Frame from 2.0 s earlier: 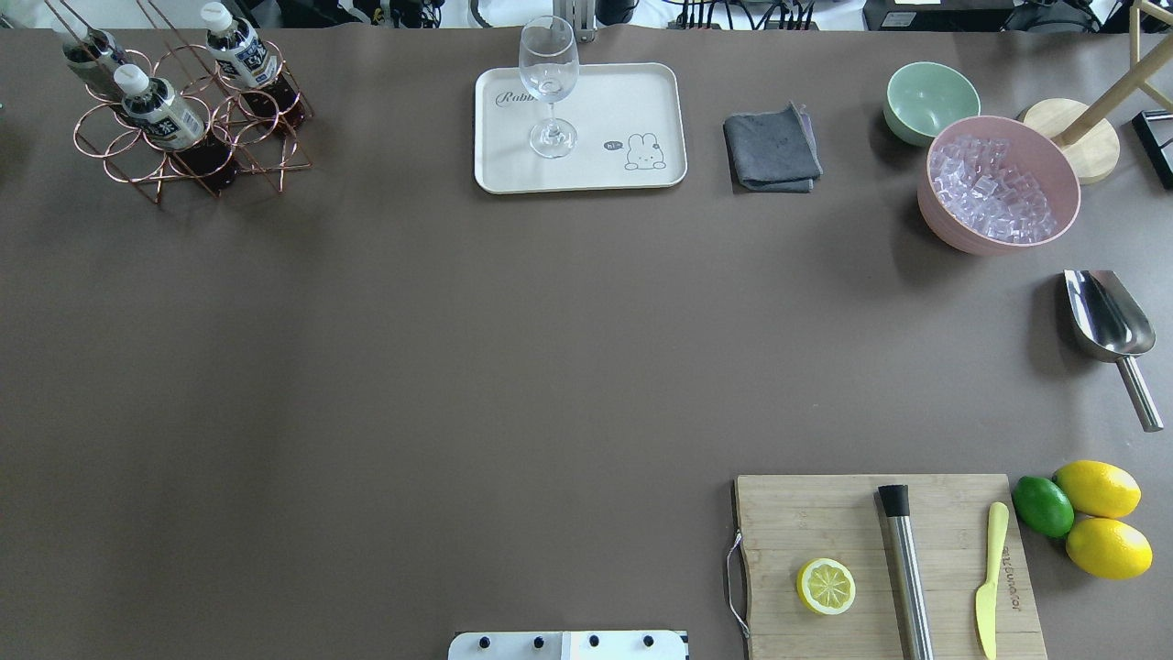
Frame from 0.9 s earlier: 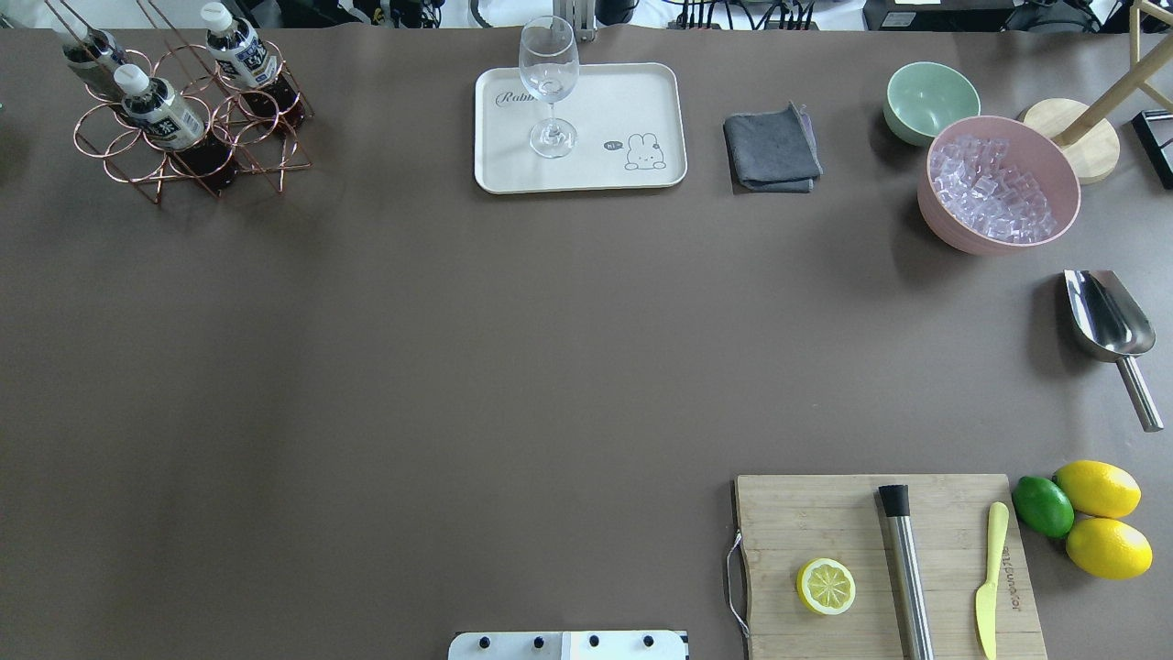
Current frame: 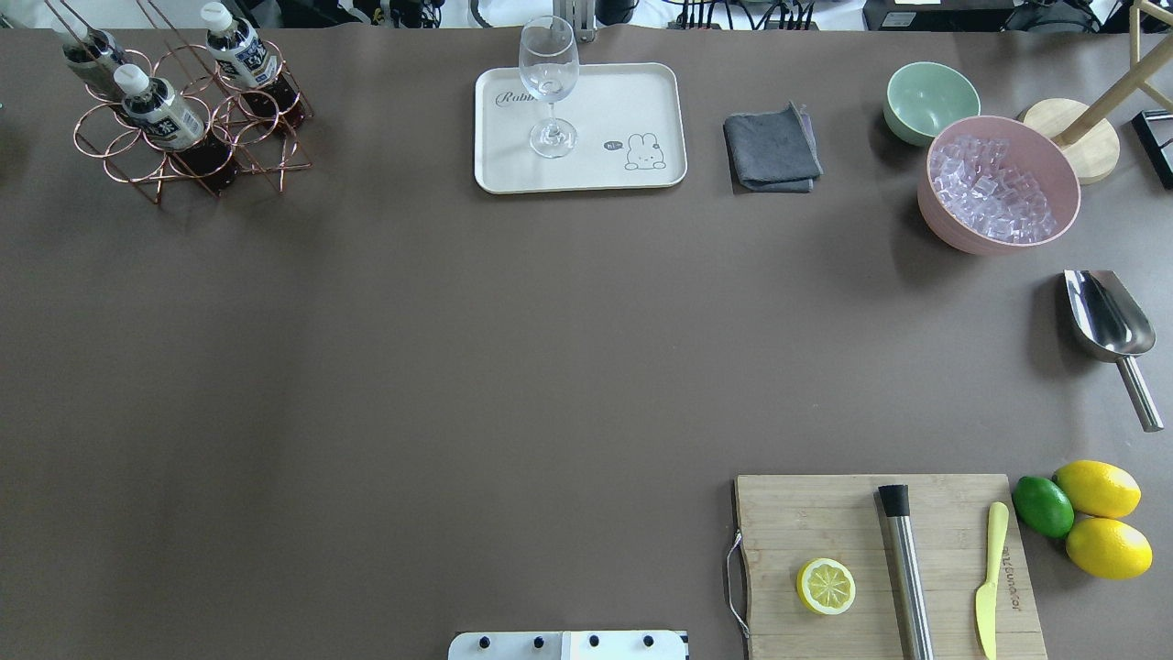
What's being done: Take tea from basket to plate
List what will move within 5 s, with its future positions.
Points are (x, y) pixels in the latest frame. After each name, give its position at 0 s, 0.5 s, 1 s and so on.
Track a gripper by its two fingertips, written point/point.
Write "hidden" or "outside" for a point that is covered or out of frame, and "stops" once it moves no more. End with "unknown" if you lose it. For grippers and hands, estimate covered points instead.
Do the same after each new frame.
robot's left gripper: outside outside outside outside outside outside outside outside outside outside/(42, 35) outside

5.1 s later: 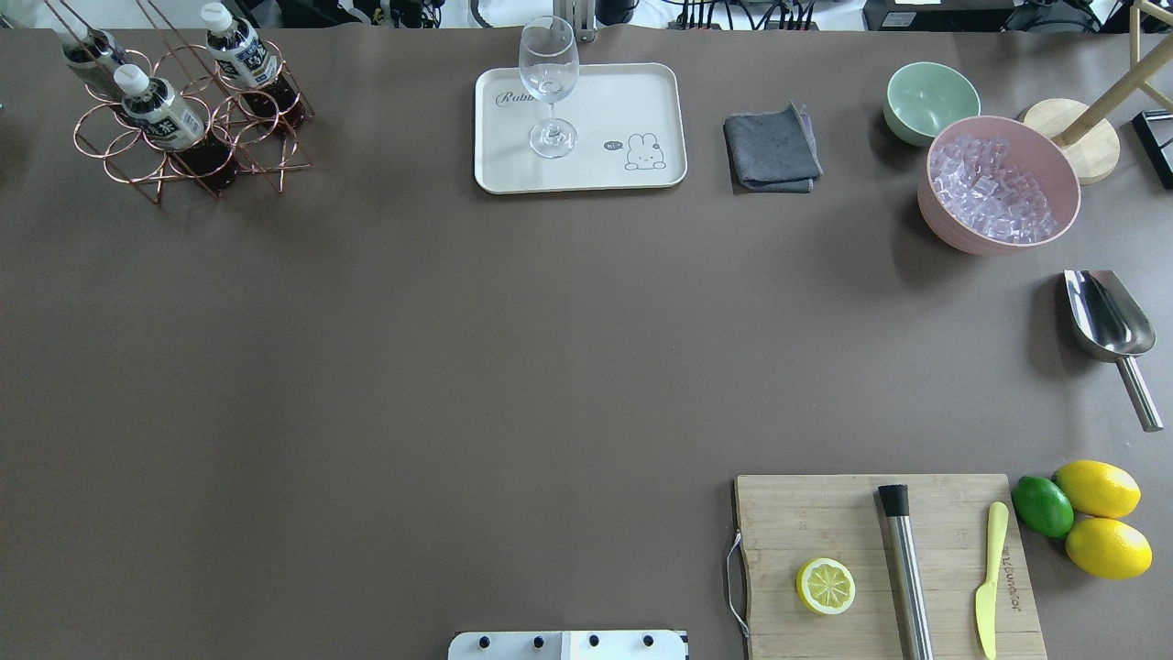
copper wire basket: (187, 114) (187, 114) (187, 114) (187, 115) (184, 115) (173, 114) (169, 116) (195, 131) (244, 156) (305, 212) (373, 282)
tea bottle with white cap: (253, 70) (253, 70) (254, 70) (254, 71) (253, 70) (248, 67) (257, 68) (288, 85) (336, 113) (392, 165) (454, 229)
tea bottle with white cap: (178, 130) (178, 130) (178, 130) (178, 130) (173, 130) (159, 129) (152, 134) (176, 155) (227, 187) (293, 246) (368, 319)
tea bottle with white cap: (110, 75) (110, 75) (110, 75) (110, 75) (106, 73) (88, 65) (74, 56) (98, 67) (151, 97) (212, 164) (278, 251)
robot's left gripper: outside outside outside/(63, 9) outside/(86, 5) outside outside outside outside outside (227, 85)/(222, 109) (295, 164)/(293, 187)

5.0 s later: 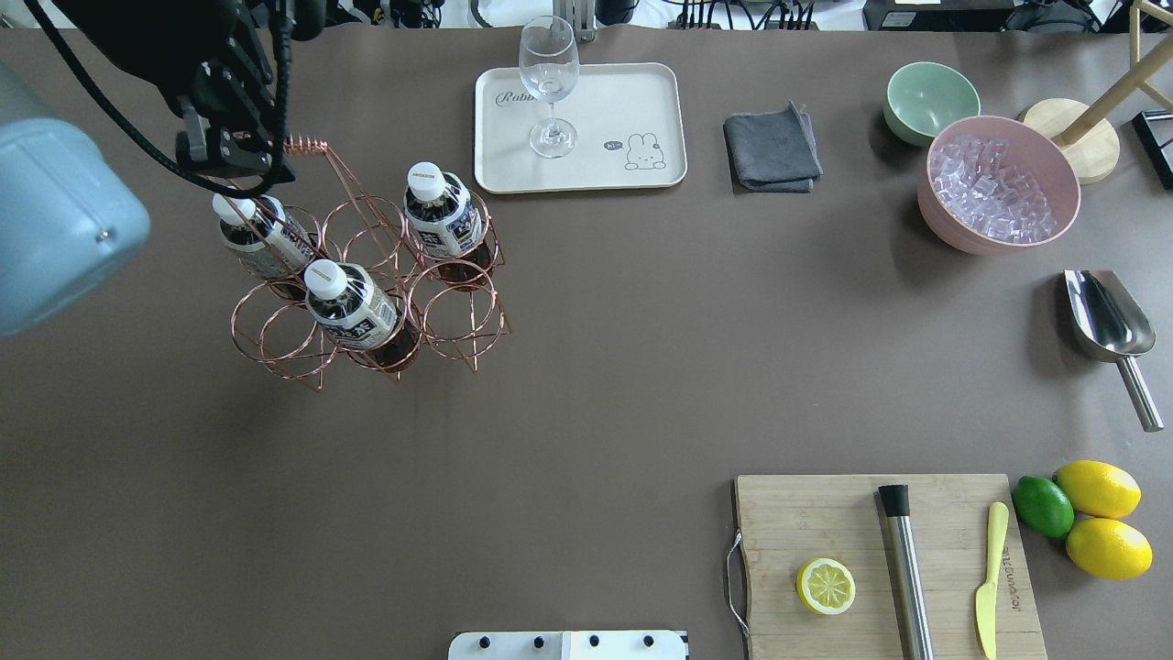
copper wire basket: (368, 279) (461, 340) (528, 347) (541, 350) (555, 354) (567, 360) stops
tea bottle with white cap: (449, 226) (542, 288) (608, 290) (619, 292) (630, 298) (644, 320) (645, 318) (643, 308) stops
tea bottle with white cap: (363, 315) (463, 376) (529, 369) (543, 374) (555, 382) (564, 400) (566, 388) stops
tea bottle with white cap: (273, 247) (373, 312) (443, 315) (457, 309) (470, 306) (483, 314) stops
robot's left gripper: (289, 159)/(288, 182) (423, 232)/(424, 255) (523, 273)/(525, 295) (557, 287)/(560, 310) (558, 284)/(561, 306) stops
robot's right gripper: outside outside outside (1088, 192)/(1156, 210) (928, 168)/(998, 198) (839, 157)/(910, 191) (699, 194)/(769, 238) (649, 238)/(720, 283) (630, 241)/(694, 282) (623, 253)/(679, 290) (628, 271)/(655, 288)

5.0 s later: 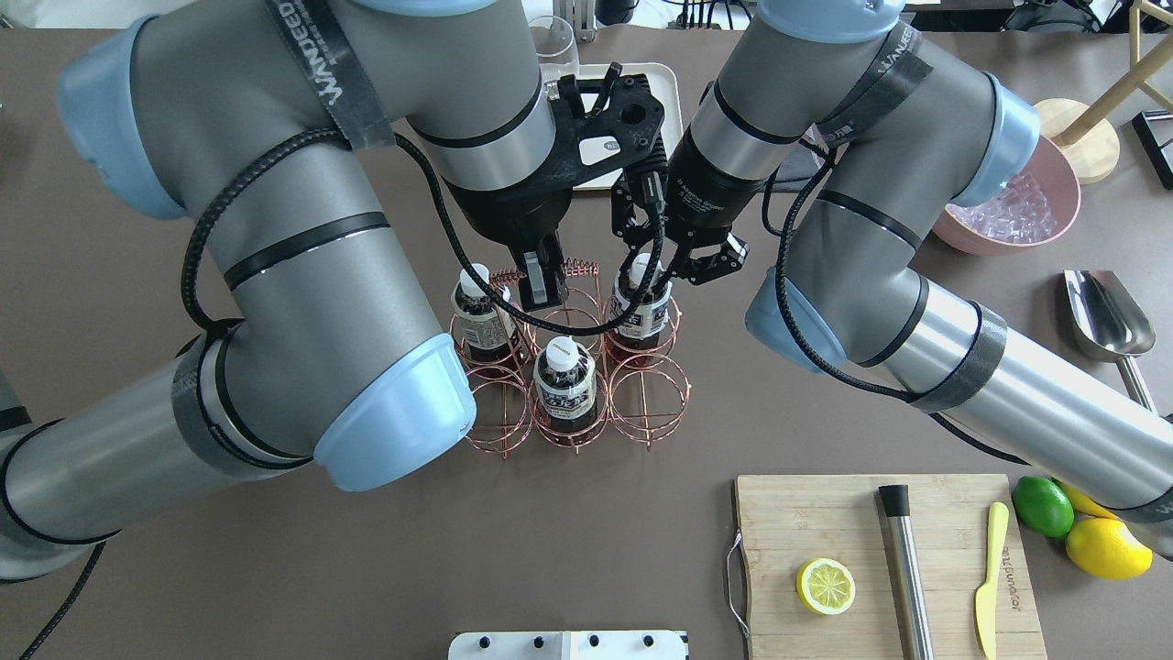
copper wire basket: (568, 359) (570, 357) (570, 352) (569, 352) (568, 352) (503, 311) (435, 268) (367, 225) (226, 169) (127, 128) (122, 96)
tea bottle with white cap: (642, 304) (653, 265) (665, 141) (658, 94) (651, 47) (649, 57) (648, 69) (647, 81) stops
tea bottle with white cap: (566, 385) (569, 382) (570, 378) (570, 378) (570, 378) (502, 337) (431, 295) (360, 252) (206, 189) (99, 144) (102, 107)
tea bottle with white cap: (482, 315) (481, 316) (478, 319) (478, 317) (478, 315) (414, 269) (347, 221) (279, 174) (139, 107) (37, 69) (38, 38)
robot's left gripper: (555, 276)/(558, 298) (555, 276)/(558, 297) (555, 276)/(557, 297) (555, 276)/(558, 297) (552, 273)/(555, 295) (505, 238)/(508, 261) (419, 176)/(421, 201) (286, 81)/(283, 107) (75, 1)/(71, 26) outside outside
robot's right gripper: (628, 271)/(656, 289) (648, 230)/(676, 250) (664, 64)/(695, 88) outside outside/(666, 8) (626, 28)/(652, 34) (619, 26)/(664, 34) outside/(725, 5) (855, 79)/(929, 75) (1131, 219)/outside outside

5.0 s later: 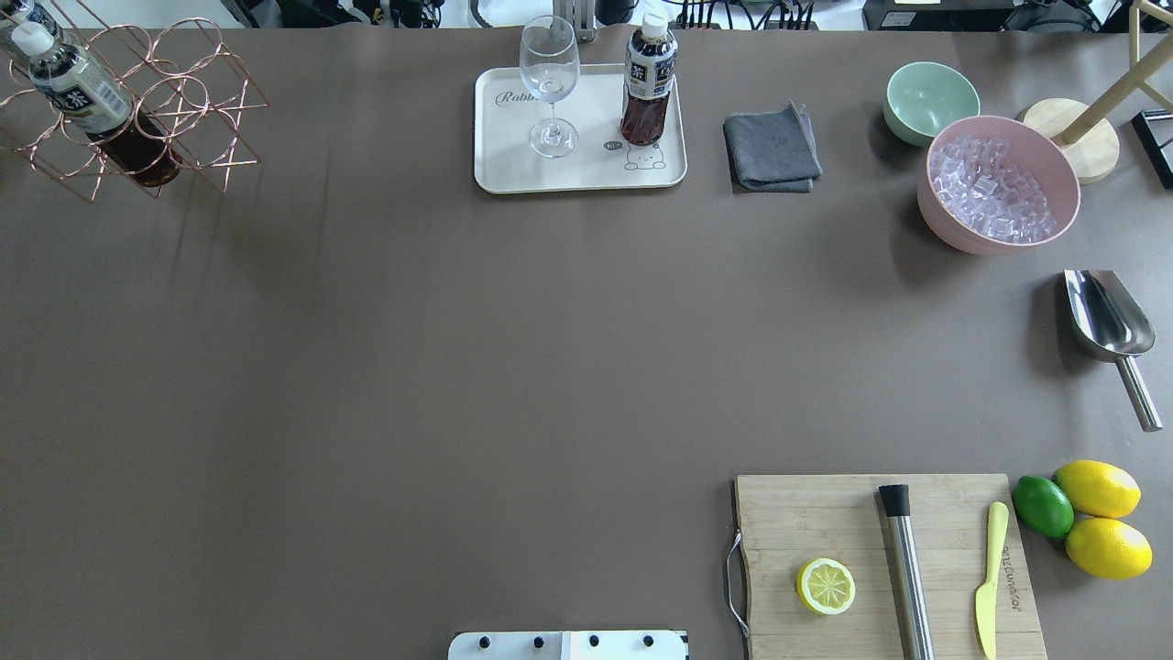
copper wire basket: (121, 97) (137, 84) (140, 82) (154, 84) (158, 92) stops
tea bottle with white cap: (101, 108) (115, 95) (119, 93) (132, 92) (141, 100) (146, 101) stops
tea bottle with white cap: (37, 38) (58, 35) (62, 35) (74, 33) (81, 38) stops

